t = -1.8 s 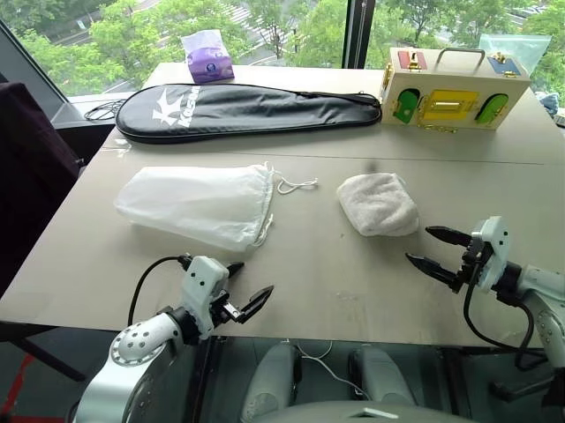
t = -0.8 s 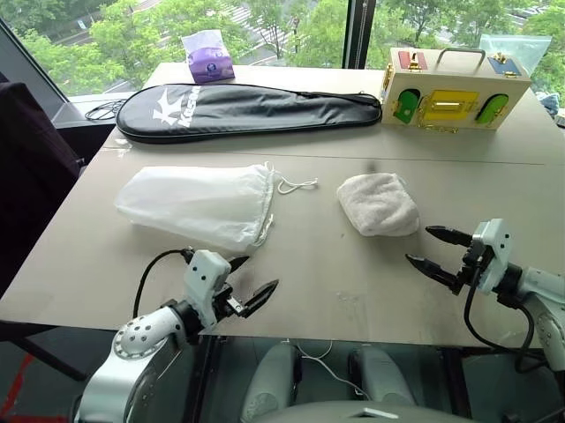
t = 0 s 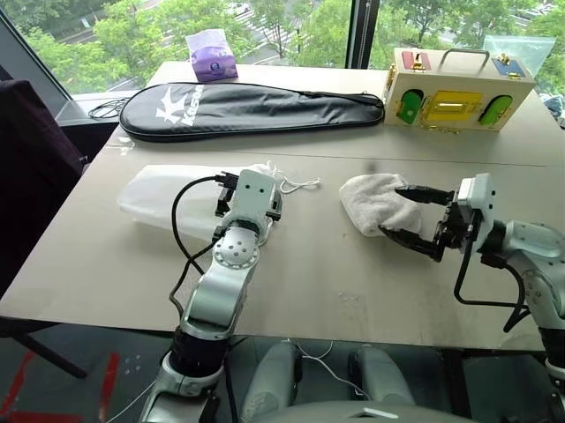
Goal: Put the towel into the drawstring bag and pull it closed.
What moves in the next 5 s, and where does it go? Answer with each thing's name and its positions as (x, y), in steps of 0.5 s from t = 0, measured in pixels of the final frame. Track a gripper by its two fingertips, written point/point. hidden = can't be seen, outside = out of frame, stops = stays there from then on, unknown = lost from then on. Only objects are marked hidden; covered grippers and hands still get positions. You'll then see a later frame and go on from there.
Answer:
white drawstring bag: (200, 204) (200, 204) (192, 200) (187, 199) (184, 198) (173, 197) (162, 197) (163, 192) (171, 189) (175, 188) (175, 188)
left gripper: (244, 183)/(279, 189) (242, 199)/(275, 206) (229, 198)/(262, 205) (220, 198)/(253, 205) (215, 202)/(247, 208) (203, 201)/(232, 207) (212, 202)/(218, 204) (211, 189)/(216, 190) (217, 180)/(222, 182) (224, 181)/(229, 183) (222, 185)/(228, 187)
right gripper: (394, 189)/(378, 226) (389, 189)/(375, 229) (392, 190)/(378, 229) (393, 192)/(379, 231) (394, 192)/(379, 231) (393, 192)/(377, 230) (389, 189)/(374, 228) (388, 186)/(373, 225) (404, 180)/(383, 204) (405, 179)/(382, 201) (388, 184)/(371, 217)

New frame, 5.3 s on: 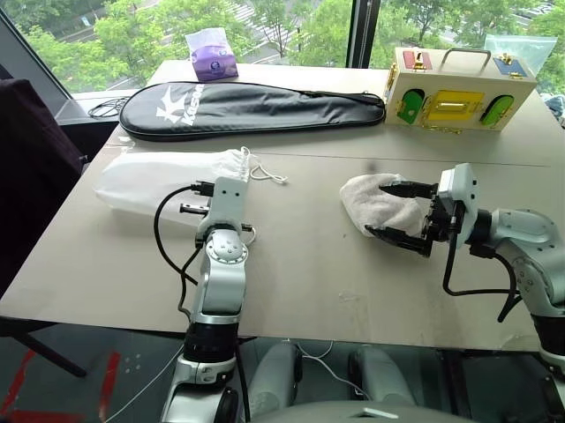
white drawstring bag: (175, 188) (175, 188) (175, 188) (171, 184) (170, 180) (174, 178) (165, 178) (156, 176) (154, 177) (154, 176) (145, 174)
left gripper: (222, 187)/(227, 189) (219, 188)/(234, 192) (217, 190)/(242, 197) (213, 173)/(238, 181) (208, 154)/(238, 167) (219, 182)/(250, 194) (214, 185)/(235, 193) (207, 185)/(214, 187) (200, 188)/(214, 191) (185, 190)/(211, 196) (185, 184)/(191, 186)
right gripper: (379, 187)/(365, 226) (379, 187)/(365, 227) (380, 188)/(365, 227) (385, 183)/(369, 221) (391, 177)/(373, 212) (391, 174)/(371, 208) (391, 174)/(372, 209) (391, 173)/(372, 209) (392, 173)/(373, 208) (395, 175)/(376, 210) (397, 175)/(378, 211)

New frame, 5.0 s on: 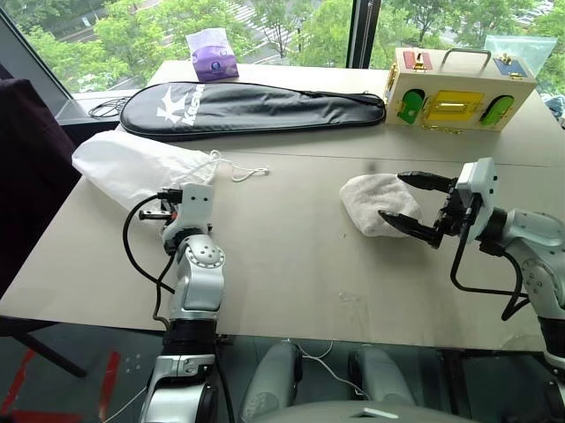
white drawstring bag: (145, 174) (162, 156) (225, 128) (281, 126) (279, 129) (291, 129) (302, 129) (298, 128) (282, 108) (272, 108) (275, 122)
folded light grey towel: (380, 204) (380, 204) (380, 204) (379, 204) (371, 204) (356, 198) (342, 192) (339, 177) (344, 168) (352, 165) (355, 161)
left gripper: (185, 184)/(191, 186) (194, 159)/(200, 160) (225, 104)/(230, 106) (249, 125)/(252, 128) (260, 124)/(263, 128) (270, 122)/(273, 125) (280, 119)/(282, 123) (291, 131)/(293, 135) (309, 138)/(311, 141) (317, 140)/(319, 143) (317, 143)/(318, 147)
right gripper: (397, 175)/(378, 211) (398, 176)/(379, 211) (412, 169)/(389, 199) (426, 171)/(396, 181) (381, 205)/(366, 208) (365, 202)/(356, 204) (348, 198)/(345, 200) (344, 181)/(341, 185) (344, 172)/(340, 178) (350, 164)/(346, 170) (357, 155)/(351, 160)

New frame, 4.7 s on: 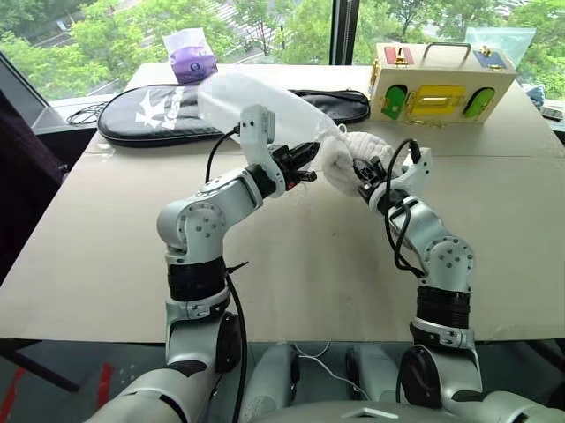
white drawstring bag: (269, 117) (279, 125) (284, 155) (306, 147) (302, 137) (309, 182) (322, 174) (323, 171) (324, 169) (322, 167) (320, 165)
folded light grey towel: (358, 162) (352, 160) (360, 158) (344, 186) (344, 155) (329, 189) (331, 177) (332, 179) (334, 179) (331, 177) (328, 174)
left gripper: (318, 142)/(320, 145) (316, 144)/(317, 147) (332, 157)/(334, 160) (337, 158)/(338, 161) (342, 174)/(343, 177) (345, 176)/(346, 180) (352, 181)/(353, 183) (343, 171)/(344, 174) (336, 163)/(337, 166) (314, 163)/(314, 166) (301, 208)/(309, 215)
right gripper: (357, 159)/(352, 164) (357, 153)/(351, 157) (363, 154)/(357, 158) (351, 188)/(346, 194) (357, 161)/(350, 168) (343, 196)/(339, 201) (349, 173)/(344, 179) (377, 189)/(361, 207) (395, 193)/(378, 209) (397, 182)/(391, 186) (398, 181)/(394, 185)

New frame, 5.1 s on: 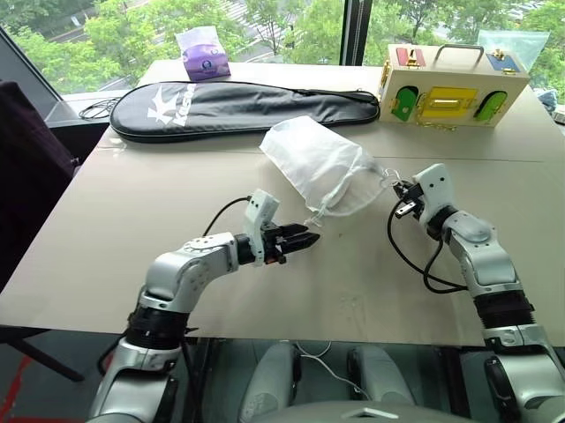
white drawstring bag: (321, 165) (321, 165) (320, 165) (325, 133) (332, 117) (338, 104) (349, 137) (350, 139) (350, 143) (340, 208) (344, 211)
folded light grey towel: (329, 174) (329, 174) (328, 174) (326, 159) (328, 159) (336, 130) (348, 152) (349, 153) (349, 155) (338, 201) (342, 205)
left gripper: (309, 227)/(320, 236) (299, 210)/(322, 234) (311, 204)/(334, 219) (227, 109)/(241, 117) (157, 27)/(164, 29) (144, 82)/(149, 82) (132, 97)/(137, 96) (196, 104)/(200, 105) (258, 125)/(260, 129) (255, 156)/(257, 160) (272, 160)/(289, 174)
right gripper: (397, 182)/(393, 186) (399, 181)/(395, 185) (399, 180)/(395, 184) (439, 104)/(434, 108) (478, 27)/(471, 31) (519, 37)/(513, 41) (535, 73)/(530, 76) (489, 126)/(485, 129) (444, 177)/(441, 181) (448, 193)/(445, 197) (424, 175)/(408, 186)

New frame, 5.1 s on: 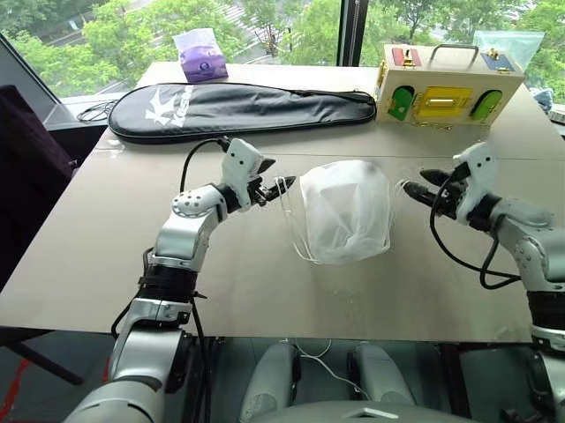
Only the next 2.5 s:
left gripper: (275, 160)/(296, 177) (265, 178)/(275, 203) (241, 173)/(251, 198) (236, 211)/(250, 233) (242, 231)/(257, 250) (245, 242)/(261, 260)
right gripper: (419, 172)/(401, 183) (437, 188)/(421, 205) (466, 165)/(448, 183) (458, 211)/(445, 231) (454, 234)/(442, 253) (452, 248)/(440, 266)

